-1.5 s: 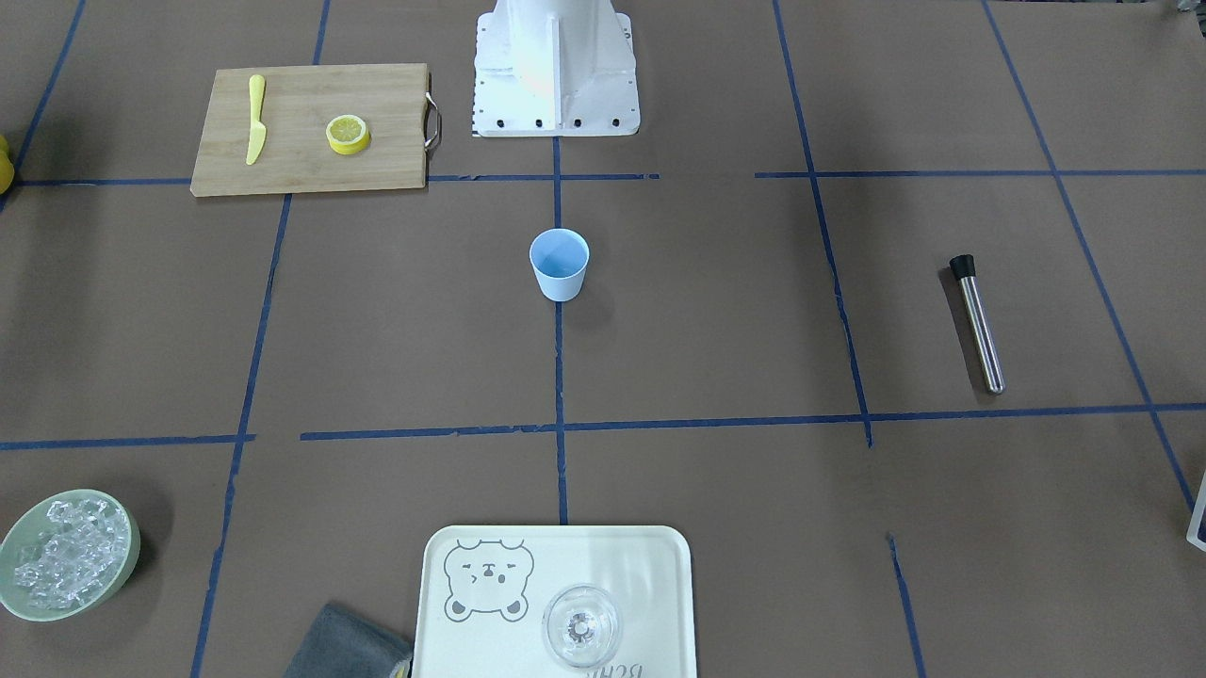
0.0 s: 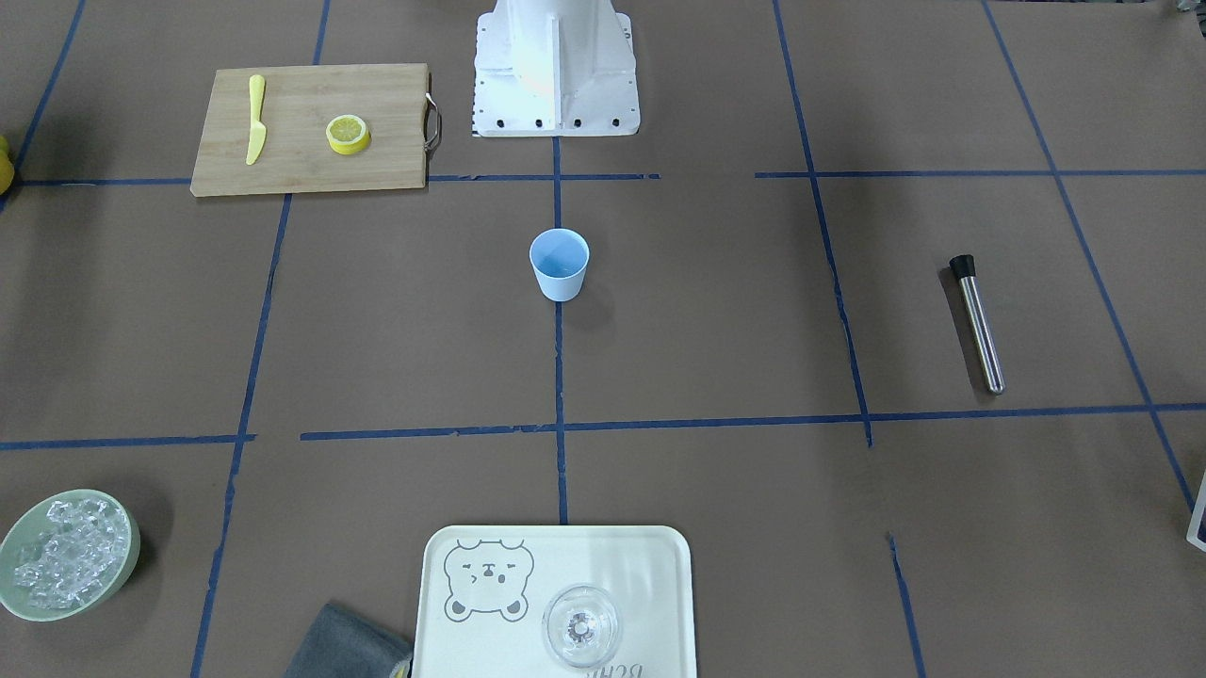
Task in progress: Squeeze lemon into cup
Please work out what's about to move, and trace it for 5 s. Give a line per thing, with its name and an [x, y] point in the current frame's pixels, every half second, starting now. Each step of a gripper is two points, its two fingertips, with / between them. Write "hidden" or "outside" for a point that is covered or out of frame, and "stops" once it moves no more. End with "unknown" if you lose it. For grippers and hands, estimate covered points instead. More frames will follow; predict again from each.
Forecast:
robot's right gripper: outside [50, 228]/outside [229, 191]/[164, 212] [361, 130]/[301, 144] [370, 118]/[312, 126] [374, 117]/[317, 124] [372, 123]/[314, 129] [371, 125]/[318, 131] [370, 128]/[317, 134] [369, 134]/[329, 139] [371, 140]/[335, 144]

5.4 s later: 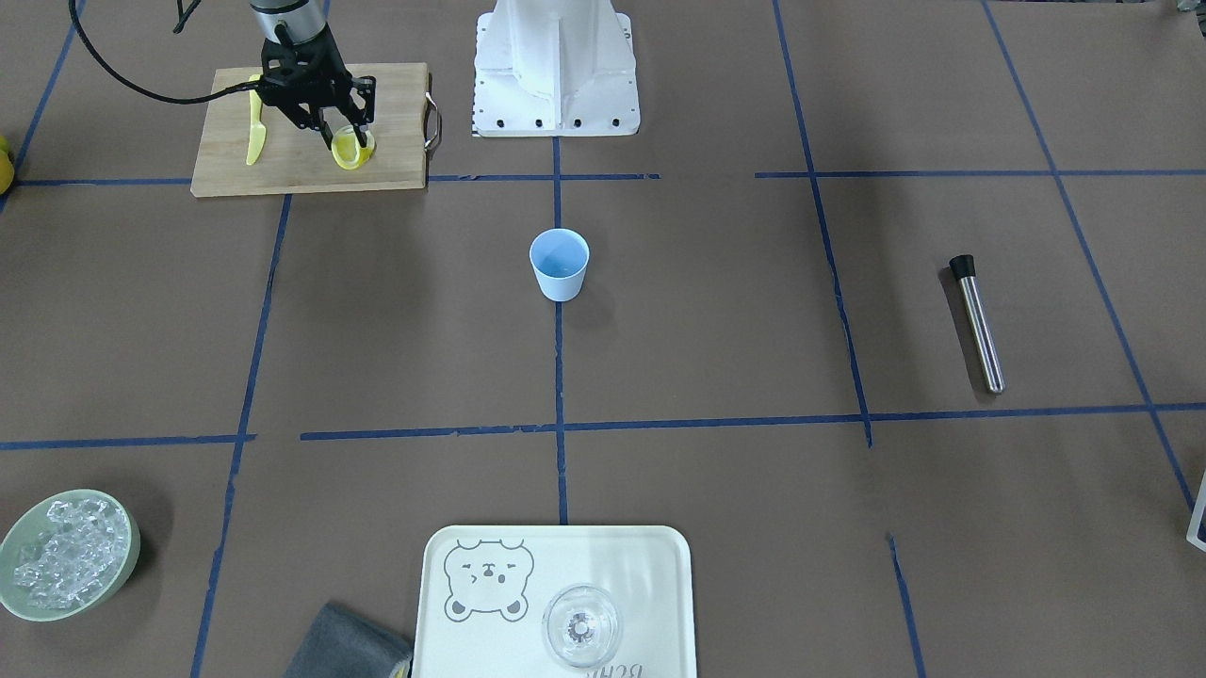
lemon slice: [349, 149] [349, 149] [359, 148] [389, 145] [475, 183] [517, 211] [552, 237] [556, 250] [558, 261] stops
robot's left gripper: outside outside outside outside outside outside outside outside outside/[1150, 298] [1073, 364]/[1011, 359] [1025, 362]/[973, 359]
robot's right gripper: [363, 145]/[335, 148] [366, 142]/[337, 145] [367, 140]/[336, 144] [402, 136]/[372, 142] [486, 167]/[454, 174] [559, 216]/[524, 220] [574, 232]/[539, 235] [582, 232]/[527, 236] [563, 228]/[496, 233] [462, 217]/[394, 222] [447, 218]/[379, 223]

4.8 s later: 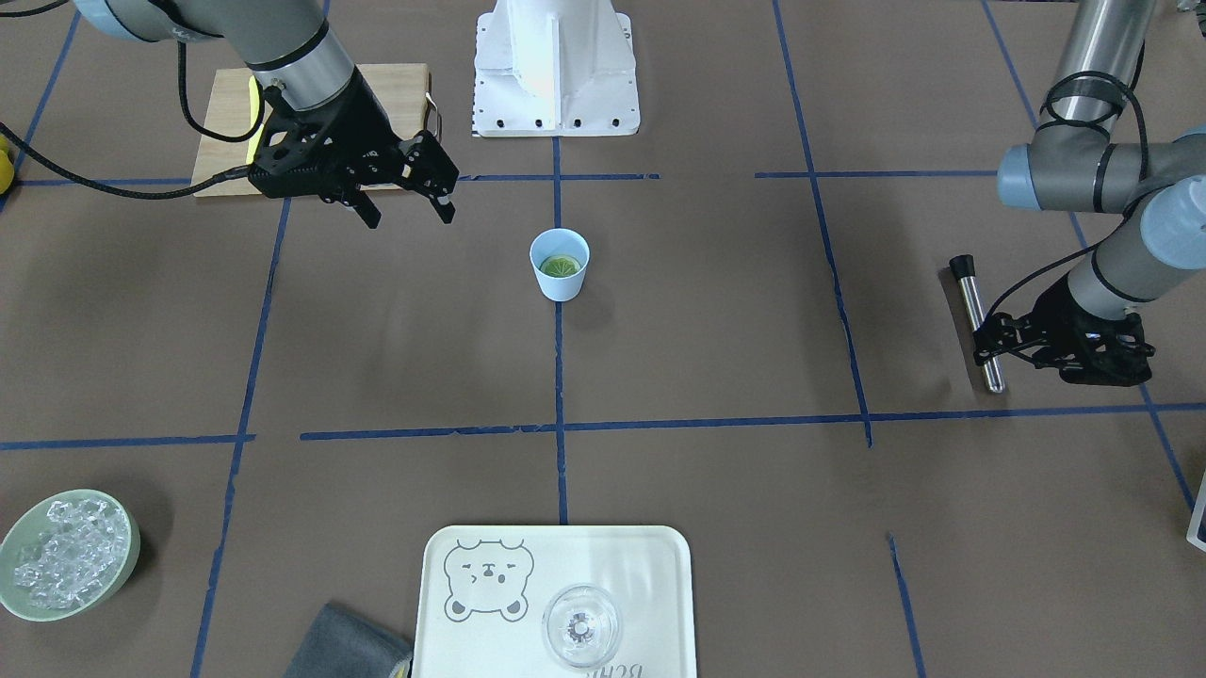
steel muddler with black tip: [976, 324] [976, 324] [976, 324] [976, 324] [976, 324] [974, 324] [965, 324] [910, 306] [851, 286] [735, 255] [629, 229]
robot's left gripper: [1033, 364]/[979, 360] [1016, 362]/[971, 359] [1012, 362]/[970, 359] [1010, 362]/[970, 359] [1008, 364]/[969, 361] [995, 362]/[959, 359] [978, 358]/[955, 356] [964, 354]/[944, 351] [909, 330]/[888, 322] [725, 284]/[706, 270] [585, 240]/[565, 221]
robot's right gripper: [447, 218]/[379, 223] [448, 218]/[380, 224] [449, 218]/[381, 224] [449, 219]/[381, 224] [449, 219]/[382, 224] [450, 219]/[382, 224] [451, 217]/[384, 223] [453, 215]/[386, 221] [443, 207]/[375, 214] [392, 231]/[323, 234] [327, 253]/[256, 255]

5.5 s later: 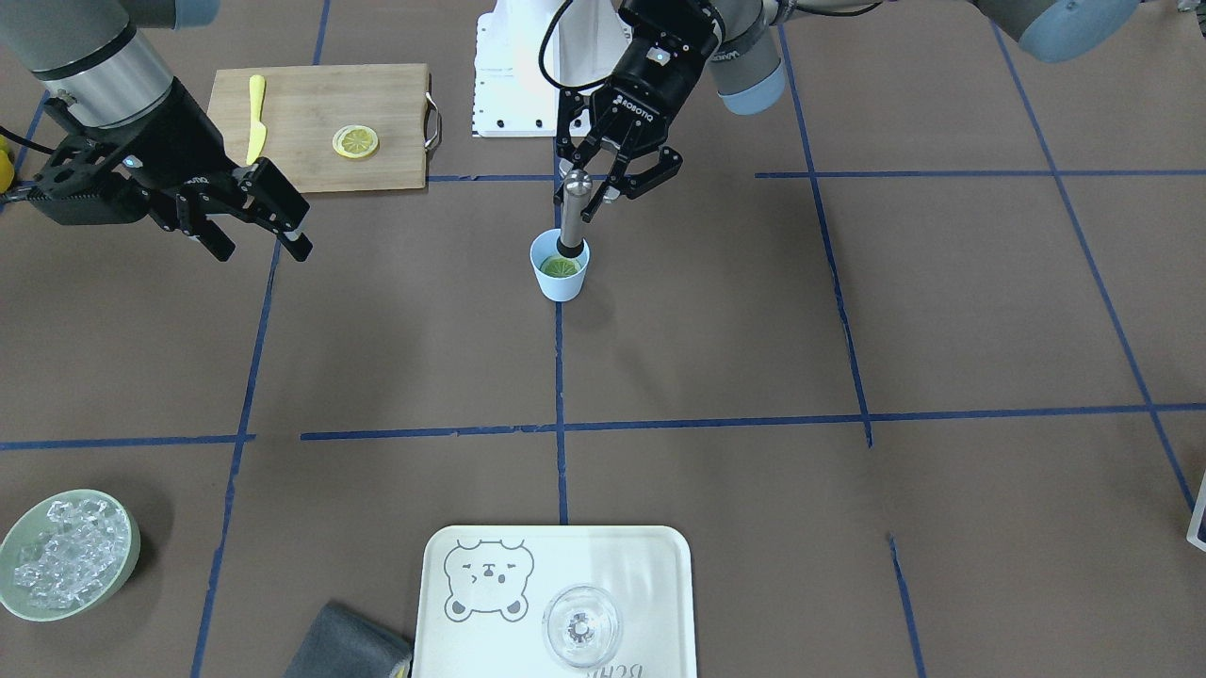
steel muddler with black tip: [573, 215] [568, 224] [563, 234] [557, 244] [551, 250] [545, 229] [539, 209] [563, 216] [639, 268] [722, 314] [841, 323]
robot's left gripper: [581, 218]/[557, 204] [579, 227]/[555, 216] [568, 235]/[546, 224] [554, 248]/[533, 238] [554, 255]/[533, 246] [552, 255]/[533, 245] [549, 241]/[528, 231] [545, 182]/[521, 170] [606, 229]/[581, 218] [731, 331]/[707, 323] [875, 386]/[851, 377]

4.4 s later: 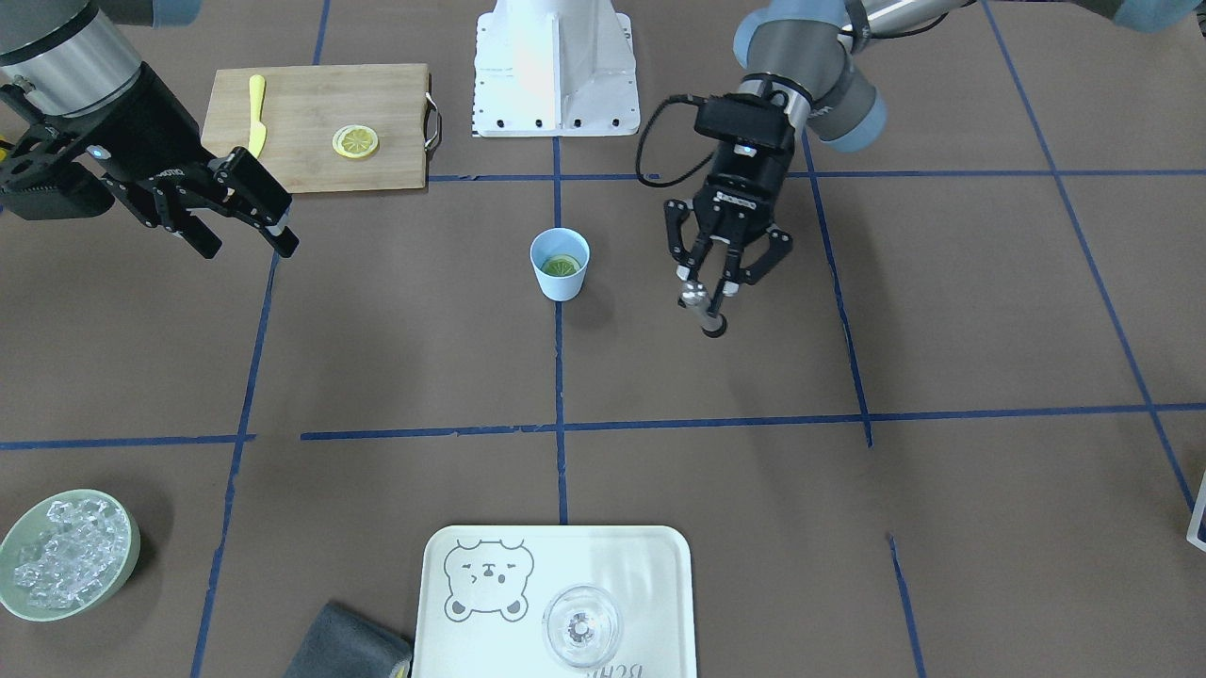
steel muddler with black tip: [703, 313] [822, 322] [941, 331] [990, 324] [972, 301] [955, 279] [950, 283] [940, 283] [933, 284] stops
robot's left gripper: [705, 316]/[681, 307] [855, 385]/[831, 376] [966, 364]/[943, 357] [1025, 339]/[1002, 336] [990, 317]/[970, 316] [970, 310]/[951, 311] [964, 315]/[945, 315] [953, 316]/[934, 316] [944, 316]/[926, 316] [941, 318]/[922, 318] [952, 316]/[912, 316]

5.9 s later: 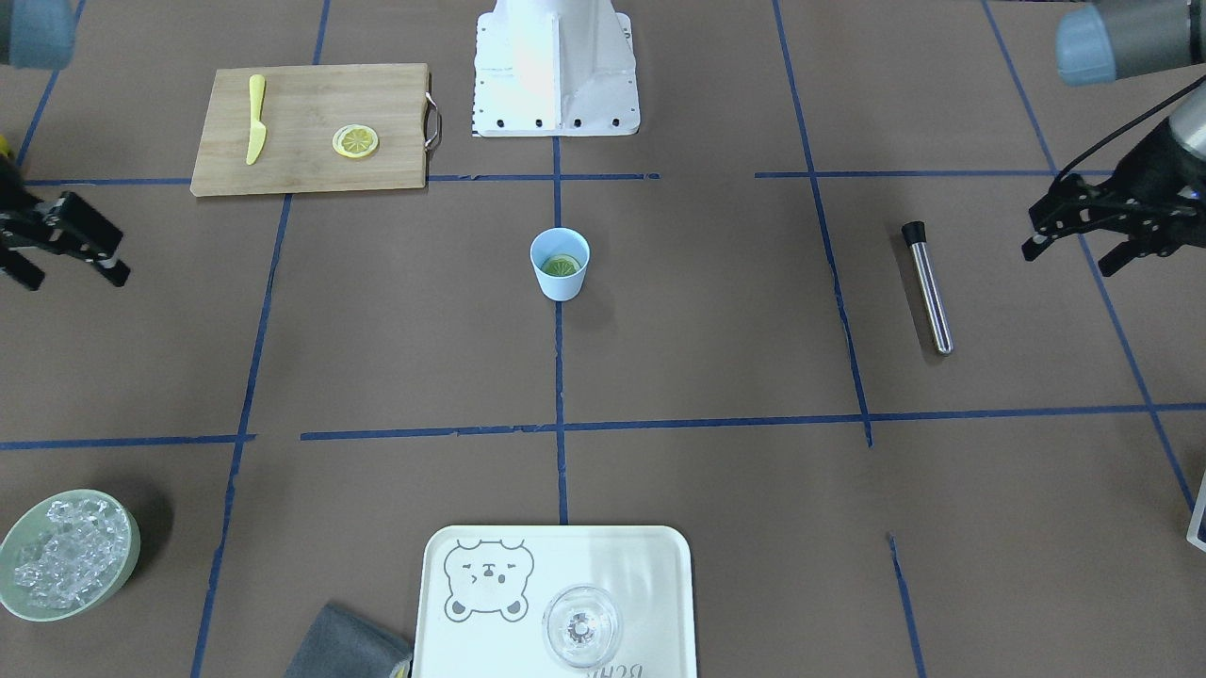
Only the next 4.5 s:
robot's left gripper: [1096, 273]/[1025, 258] outside/[1180, 241] outside outside outside outside outside outside outside outside
robot's right gripper: [140, 277]/[62, 281] outside outside outside outside outside outside outside stops

